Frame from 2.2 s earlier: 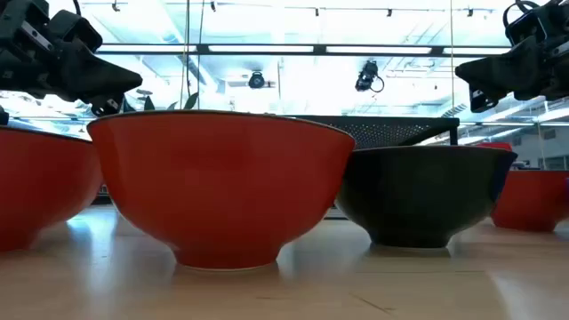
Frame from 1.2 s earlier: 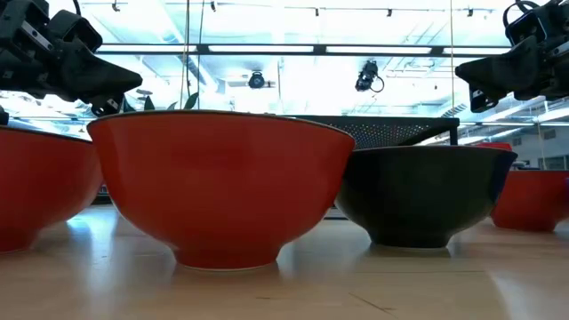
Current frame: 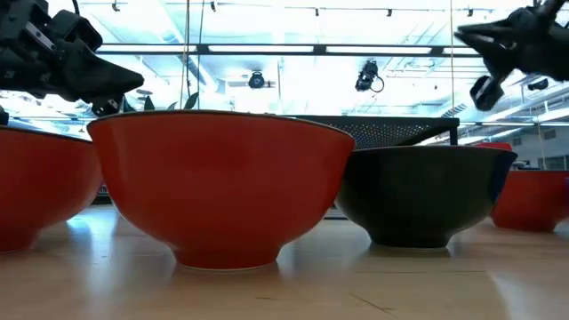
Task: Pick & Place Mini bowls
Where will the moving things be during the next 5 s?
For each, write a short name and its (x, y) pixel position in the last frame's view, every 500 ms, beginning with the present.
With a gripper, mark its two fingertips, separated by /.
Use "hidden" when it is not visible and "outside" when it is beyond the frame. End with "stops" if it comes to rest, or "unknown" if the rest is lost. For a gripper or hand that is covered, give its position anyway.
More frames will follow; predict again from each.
small red bowl: (530, 200) (530, 200) (530, 200) (530, 200) (530, 200) (533, 195) (549, 174) (526, 71) (375, 51) (332, 92) (321, 115)
robot's right gripper: (459, 23)/(456, 28) outside outside (507, 127)/(490, 132) (501, 173)/(490, 171) (517, 200)/(510, 196) outside (511, 59)/(511, 59) (361, 43)/(361, 43) (318, 103)/(318, 102) (319, 113)/(319, 113)

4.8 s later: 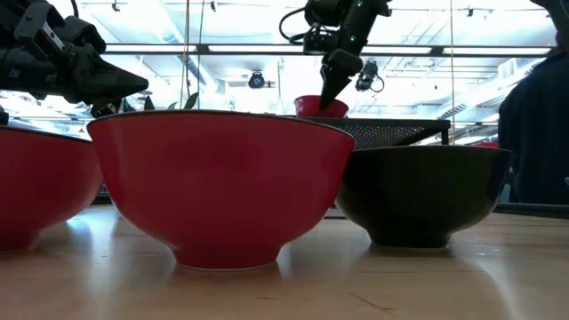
small red bowl: (321, 110) (321, 122) (321, 122) (320, 122) (322, 123) stops
robot's right gripper: (320, 107)/(320, 107) (321, 119)/(320, 119) (321, 119)/(321, 119) (320, 119)/(320, 119) (323, 120)/(322, 120) (323, 120)/(322, 120) (320, 107)/(319, 106) (360, 41)/(353, 49) outside outside outside

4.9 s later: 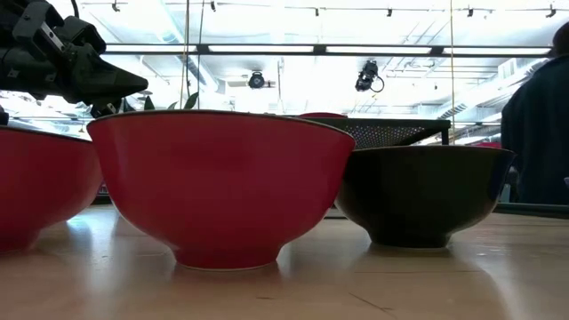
small purple bowl: hidden (567, 22) (399, 59) (379, 115) (378, 118) (377, 120) stops
black bowl: (420, 195) (420, 195) (420, 195) (420, 195) (420, 195) (420, 195) (420, 195) (420, 195) (420, 195) (421, 177) (425, 89)
robot's left gripper: (146, 86)/(146, 85) (147, 86)/(146, 85) (147, 86)/(146, 85) (147, 86)/(146, 85) (147, 86)/(146, 85) (147, 86)/(146, 85) (142, 64)/(141, 63) (140, 62)/(139, 61) (140, 66)/(140, 65) (144, 84)/(144, 83) (145, 96)/(145, 95)
robot's right gripper: outside outside (409, 42)/(409, 42) (389, 105)/(388, 105) (384, 111)/(384, 111) (382, 109)/(379, 108) (387, 45)/(385, 49) outside (501, 84)/(448, 108) (467, 172)/(426, 172) (501, 111)/(493, 113)

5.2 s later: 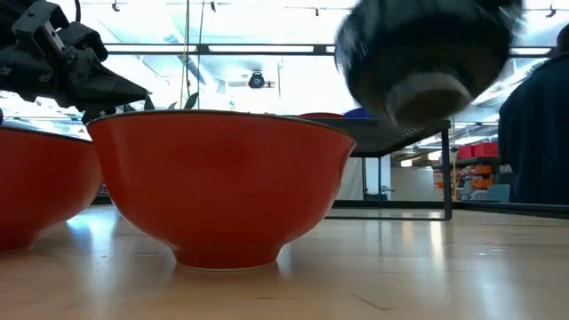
black bowl: (427, 53) (376, 77) (336, 97) (335, 101) stops
robot's left gripper: (146, 96)/(145, 95) (146, 96)/(146, 95) (146, 96)/(145, 95) (146, 96)/(145, 95) (146, 96)/(145, 95) (143, 51)/(143, 50) outside (28, 16)/(26, 15) outside outside outside
robot's right gripper: outside (342, 52)/(342, 52) (333, 86)/(333, 86) (334, 89)/(332, 88) (328, 79)/(328, 78) outside outside/(524, 20) (507, 78)/(502, 83) (462, 87)/(458, 89) (447, 87)/(445, 90) (447, 84)/(444, 87)

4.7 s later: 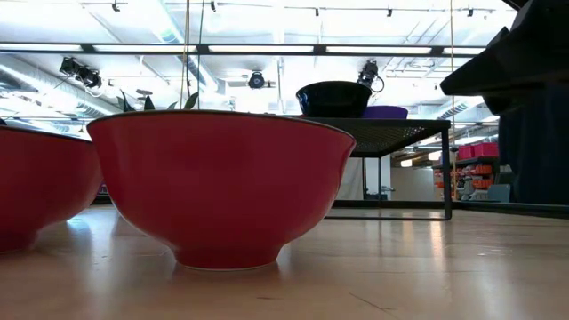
small purple bowl: hidden hidden hidden hidden hidden (164, 83) (251, 101) (337, 120) (344, 120) (350, 121) (437, 117)
robot's left gripper: outside outside outside outside outside (235, 13)/(235, 12) (309, 97)/(309, 97) (315, 98)/(315, 97) (324, 91)/(323, 90) (334, 95)/(334, 95) (365, 71)/(365, 67)
robot's right gripper: (447, 84)/(444, 87) (447, 84)/(444, 87) (447, 84)/(444, 87) (447, 84)/(444, 87) (447, 83)/(444, 86) outside outside outside (428, 11)/(388, 27) (403, 68)/(384, 73) (428, 79)/(427, 80)

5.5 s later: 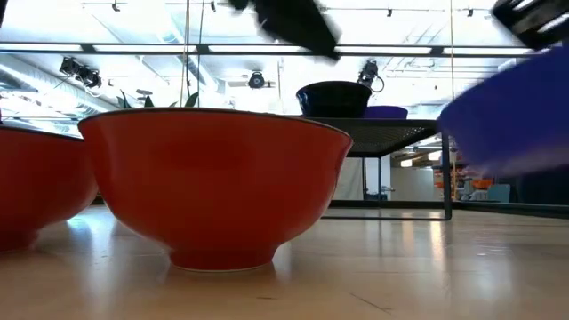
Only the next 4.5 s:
small purple bowl: (525, 113) (404, 15) (379, 84) (380, 102) (380, 115) stops
robot's left gripper: (335, 62)/(330, 46) (346, 81)/(355, 65) (347, 79)/(357, 62) (347, 79)/(357, 62) (347, 79)/(357, 62) (347, 79)/(357, 62) (279, 27)/(273, 2) outside outside outside
robot's right gripper: outside outside (371, 69)/(371, 69) (374, 96)/(374, 96) (374, 101)/(374, 102) (380, 80)/(380, 84) outside outside/(445, 2) outside outside

